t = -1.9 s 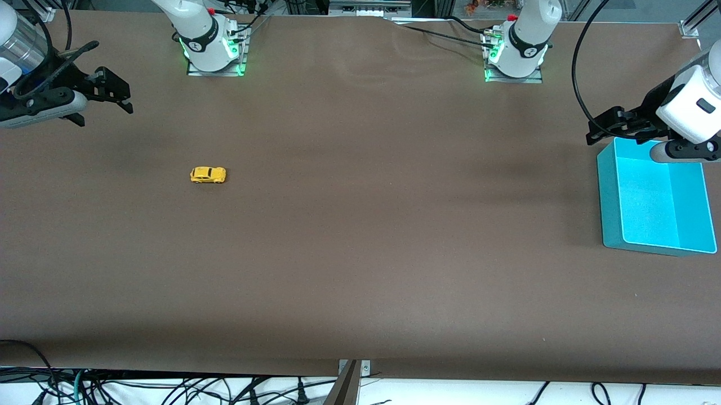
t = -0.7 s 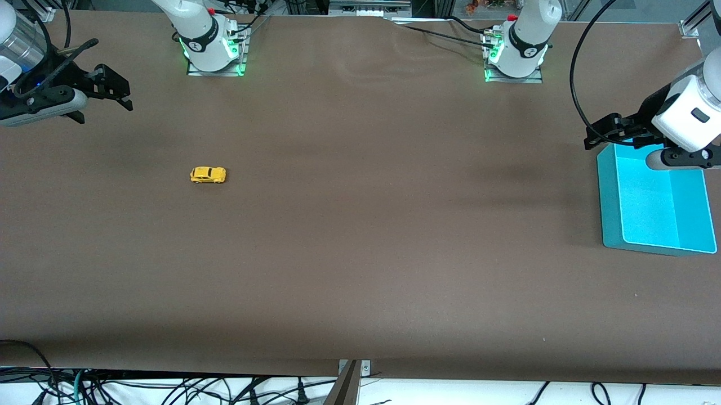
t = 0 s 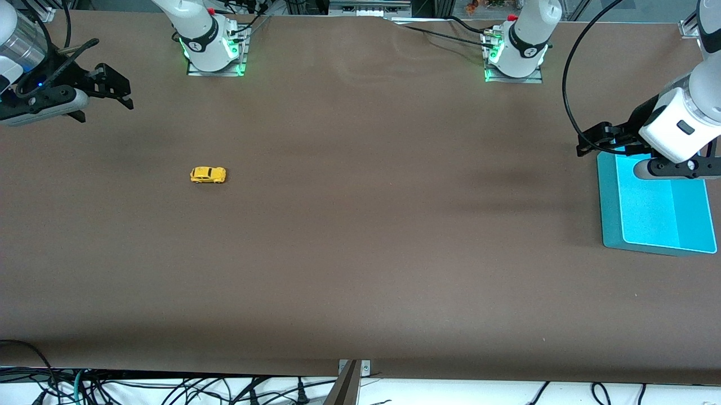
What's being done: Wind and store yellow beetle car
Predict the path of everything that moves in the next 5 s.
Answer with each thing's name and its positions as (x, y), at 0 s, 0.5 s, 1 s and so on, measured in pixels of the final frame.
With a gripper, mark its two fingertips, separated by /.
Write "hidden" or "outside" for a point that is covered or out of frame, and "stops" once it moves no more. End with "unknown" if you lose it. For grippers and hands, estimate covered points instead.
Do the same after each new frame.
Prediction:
robot's right gripper: (86, 118)/(130, 106) (87, 118)/(131, 106) (87, 118)/(131, 106) (87, 118)/(131, 106) (93, 117)/(136, 104) (104, 117)/(147, 103) (125, 127)/(165, 112) (155, 151)/(185, 127) (182, 172)/(198, 142) (192, 187)/(200, 158) (201, 187)/(207, 160)

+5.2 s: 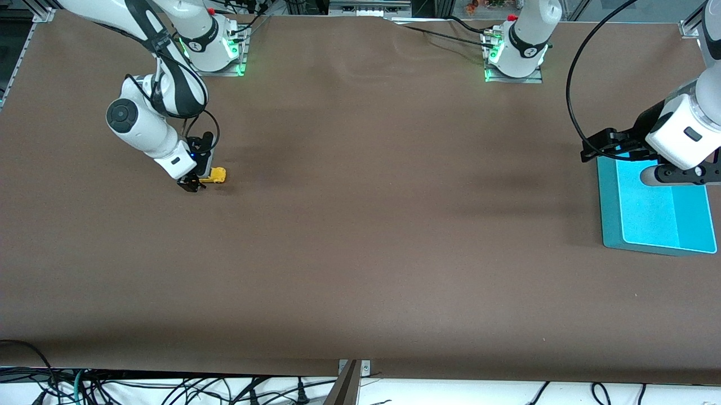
yellow beetle toy car: (208, 175) (208, 175) (208, 175) (206, 175) (199, 175) (176, 175) (157, 175) (153, 175) (150, 175) (211, 177) (333, 180)
robot's right gripper: (202, 186)/(208, 160) (204, 181)/(209, 163) (206, 179)/(208, 167) (209, 179)/(210, 167) (196, 180)/(197, 168) (173, 181)/(174, 169) (150, 181)/(152, 169) (145, 181)/(147, 170) (147, 182)/(150, 166) (146, 194)/(148, 167) (122, 202)/(122, 171)

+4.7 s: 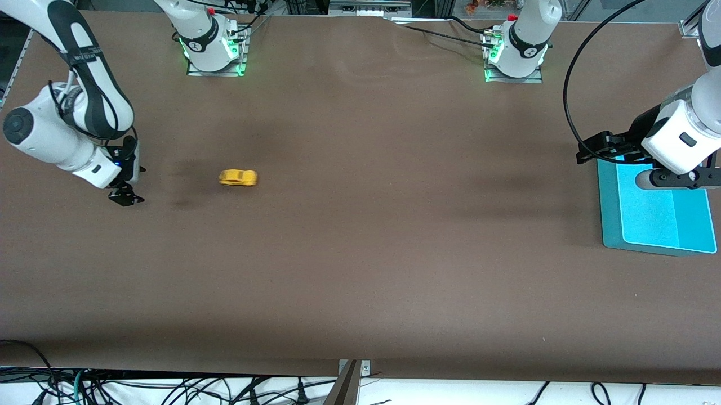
yellow beetle toy car: (238, 178) (383, 182) (515, 185) (575, 185) stops
robot's left gripper: (581, 158)/(625, 157) (581, 158)/(625, 157) (580, 158)/(623, 160) (574, 148)/(614, 169) (567, 142)/(586, 176) (573, 152)/(578, 186) (582, 158)/(585, 189) (586, 161)/(590, 190) (588, 164)/(593, 192) (586, 169)/(592, 195) (584, 169)/(590, 195)
robot's right gripper: (141, 199)/(142, 172) (105, 198)/(112, 165) (84, 173)/(111, 141) (87, 157)/(128, 138) (89, 140)/(133, 133) (90, 138)/(133, 130) stops

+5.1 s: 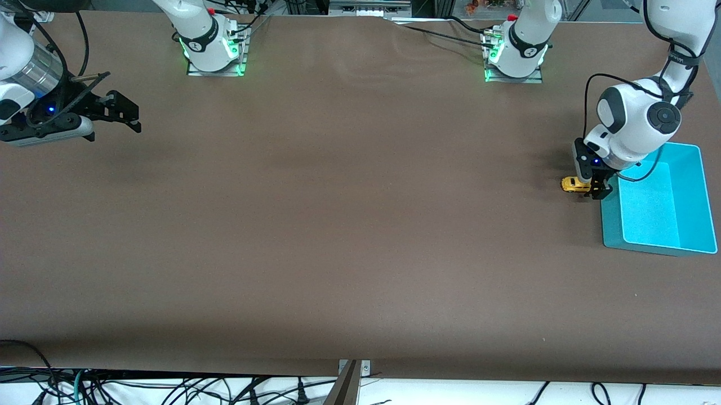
yellow beetle toy car: (580, 185) (580, 185) (580, 183) (585, 180) (615, 189) (639, 196) (644, 202) (636, 199) stops
robot's left gripper: (583, 169)/(589, 195) (582, 170)/(588, 195) (582, 178)/(585, 191) (585, 173)/(587, 187) (622, 183)/(624, 199) (651, 193)/(653, 208) (651, 195)/(652, 209) (637, 193)/(638, 207) (639, 191)/(640, 210) (656, 191)/(661, 223) (632, 165)/(649, 200)

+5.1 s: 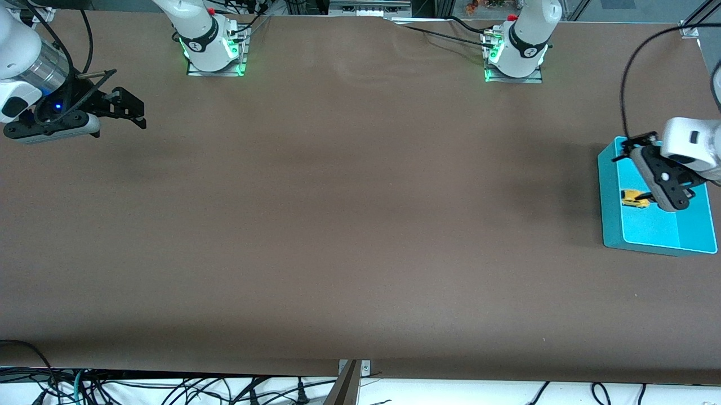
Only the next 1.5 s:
robot's left gripper: (616, 160)/(638, 195) (576, 147)/(616, 169) (589, 144)/(634, 152) (602, 144)/(647, 150)

